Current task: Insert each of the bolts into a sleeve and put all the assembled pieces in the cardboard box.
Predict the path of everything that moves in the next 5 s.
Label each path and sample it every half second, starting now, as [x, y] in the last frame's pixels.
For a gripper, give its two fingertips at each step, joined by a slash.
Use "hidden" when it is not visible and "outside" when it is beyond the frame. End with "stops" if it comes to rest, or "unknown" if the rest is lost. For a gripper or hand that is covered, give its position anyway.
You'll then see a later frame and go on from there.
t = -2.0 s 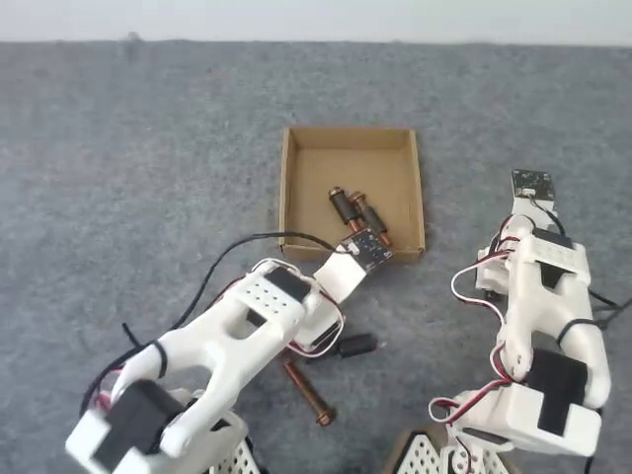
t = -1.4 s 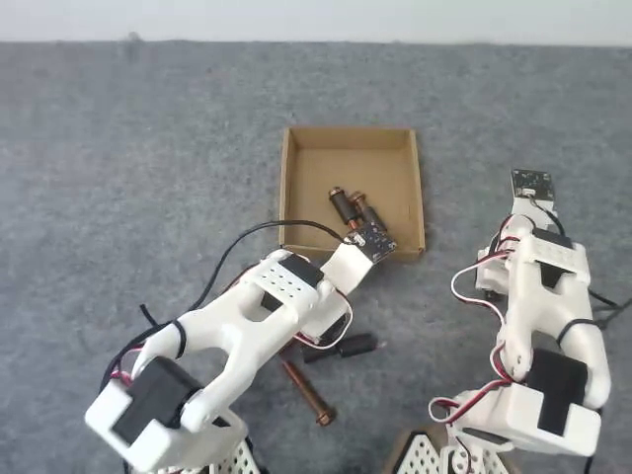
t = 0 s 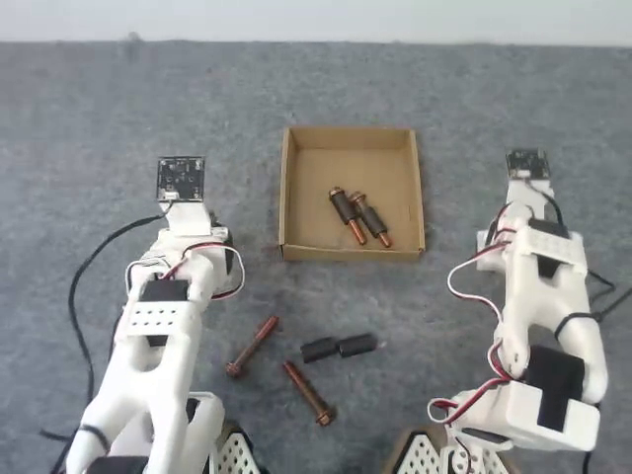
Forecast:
copper bolt: hidden hidden hidden [200, 232] [200, 232] [200, 232] [219, 220] [264, 191] [309, 161] [341, 161] [344, 174]
black sleeve: hidden hidden hidden [443, 100] [396, 136] [355, 185] [354, 206] [354, 209] [354, 212] hidden hidden
left gripper: [197, 243]/[210, 243] [198, 246]/[211, 247] [197, 247]/[210, 248] [194, 242]/[206, 241] [194, 242]/[206, 241] [194, 242]/[206, 241] [212, 227]/[225, 227] [257, 191]/[271, 192] [303, 155]/[317, 157] [333, 153]/[347, 156] [336, 167]/[352, 170]
right gripper: [493, 241]/[511, 244] [470, 184]/[487, 184] [449, 129]/[468, 125] [432, 100]/[453, 99] [386, 137]/[407, 134] [344, 188]/[366, 182] [343, 209]/[366, 202] [343, 212]/[366, 205] [343, 215]/[366, 208] [340, 219]/[363, 212] [340, 220]/[362, 213]

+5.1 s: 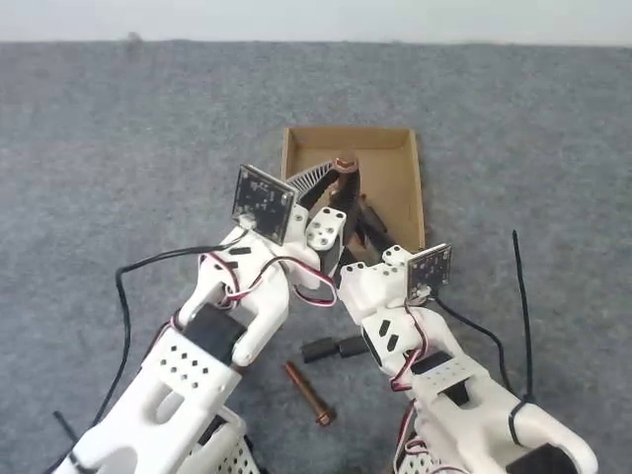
copper bolt: [344, 177] [342, 173] [345, 174] [346, 173] [354, 175] [351, 192] [348, 208] [352, 212] [356, 215] [357, 219] [361, 218]
left gripper: [336, 170]/[352, 173] [333, 167]/[349, 169] [337, 168]/[352, 171] [338, 166]/[353, 169] [348, 169]/[361, 172] [343, 186]/[357, 190] [338, 203]/[353, 208] [340, 206]/[359, 213] [343, 210]/[366, 220] [332, 217]/[360, 225] [265, 208]/[292, 212]

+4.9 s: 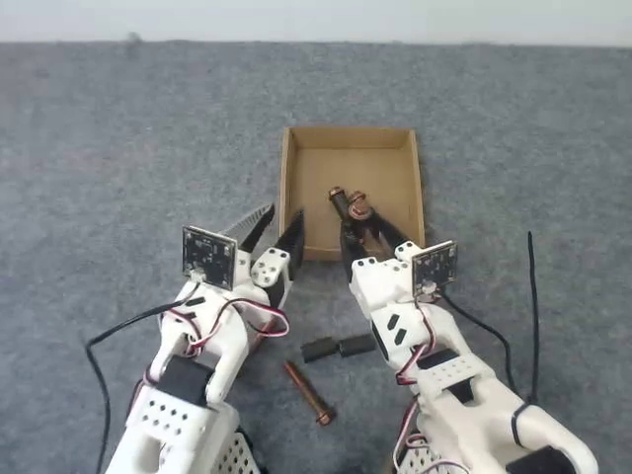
copper bolt: [358, 218] [371, 218] [384, 217] [409, 208] [424, 195] [403, 176] [392, 186] [385, 198] [382, 208] [382, 209] hidden
black sleeve: [358, 217] [371, 216] [384, 214] hidden hidden hidden hidden [382, 190] [379, 199] [378, 200] hidden
left gripper: [274, 204]/[302, 208] [233, 225]/[250, 226] [193, 245]/[199, 244] [193, 259]/[200, 258] [193, 270]/[200, 270] stops
right gripper: [347, 222]/[371, 213] [359, 218]/[384, 212] [372, 214]/[397, 211] [399, 205]/[421, 203] [415, 192]/[434, 190] [393, 173]/[411, 168] [382, 181]/[400, 176] [373, 189]/[394, 184] [370, 193]/[398, 187] [375, 219]/[404, 210] [376, 290]/[401, 274]

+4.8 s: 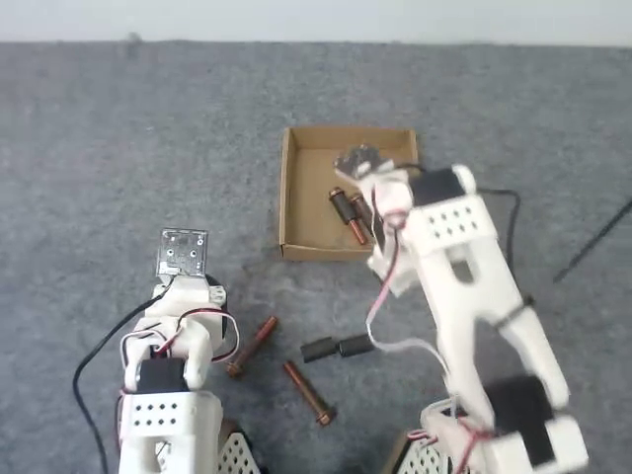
right gripper: [378, 259]/[407, 246] [372, 338]/[393, 317] [362, 374]/[369, 343] [362, 371]/[364, 339] [362, 369]/[359, 336] [361, 365]/[355, 334] [360, 362]/[354, 334] [360, 358]/[354, 335] [360, 347]/[360, 329] [398, 312]/[410, 302] [457, 273]/[476, 275]

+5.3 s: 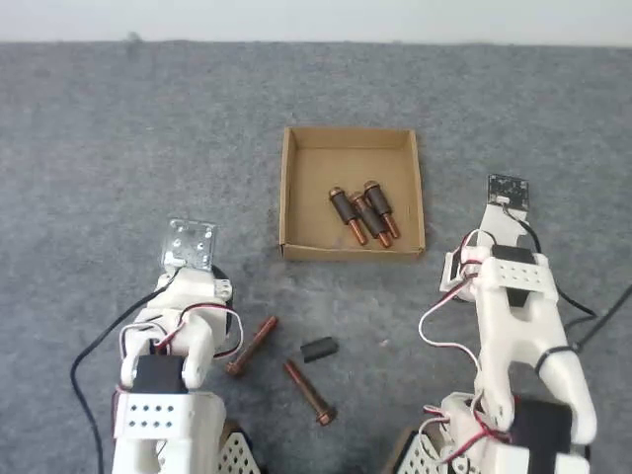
copper bolt: [309, 393] [309, 393] [309, 393] hidden hidden [309, 393] hidden [311, 389] [313, 386] [316, 378] [319, 362]
left gripper: [200, 262]/[208, 263] [267, 262]/[275, 266] [294, 333]/[294, 343] [306, 368]/[295, 402] [306, 367]/[293, 406] [310, 370]/[296, 404] [316, 375]/[298, 401] [315, 379]/[303, 395] [316, 379]/[308, 390] [316, 371]/[311, 384] [317, 355]/[315, 369]

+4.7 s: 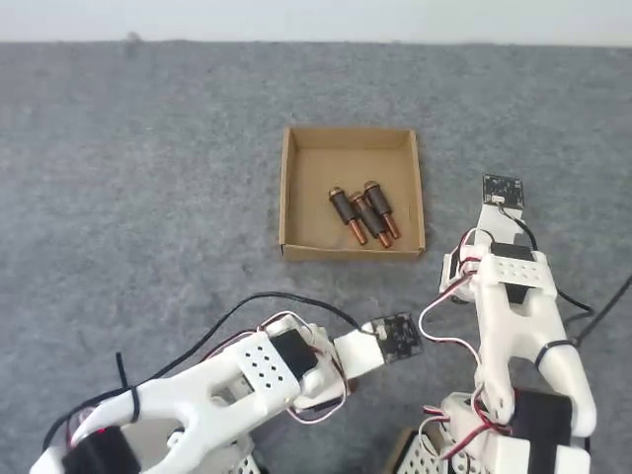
copper bolt: [382, 209] [382, 209] [382, 209] [382, 209] [382, 209] [382, 209] [382, 209] [382, 209] [381, 201] [378, 189] [378, 189]
black sleeve: [378, 200] [378, 200] [378, 200] [378, 200] [378, 200] [378, 200] [378, 200] [378, 200] [375, 193] [371, 183] [371, 183]
copper bolt: [317, 373] [320, 355] [321, 358] hidden hidden hidden hidden hidden [205, 231] hidden hidden
bolt with sleeve: [348, 215] [348, 215] [348, 215] [348, 215] [348, 215] [348, 215] [348, 215] [348, 215] [348, 210] [348, 202] [348, 202]
bolt with sleeve: [371, 219] [371, 219] [371, 219] [371, 219] [371, 219] [371, 219] [371, 219] [371, 219] [371, 212] [370, 201] [370, 201]
left gripper: [316, 366]/[313, 380] [317, 348]/[317, 361] [320, 350]/[321, 364] [324, 342]/[327, 356] [324, 338]/[330, 350] [316, 321]/[324, 332] [289, 289]/[299, 297] [236, 250]/[250, 253] [199, 235]/[212, 234] stops
right gripper: [465, 270]/[483, 274] [465, 270]/[483, 274] [465, 270]/[483, 274] [465, 270]/[483, 274] [465, 269]/[483, 273] [465, 269]/[483, 273] [465, 269]/[483, 273] [458, 266]/[477, 269] [448, 239]/[467, 241] [433, 189]/[453, 190] [397, 150]/[420, 149]

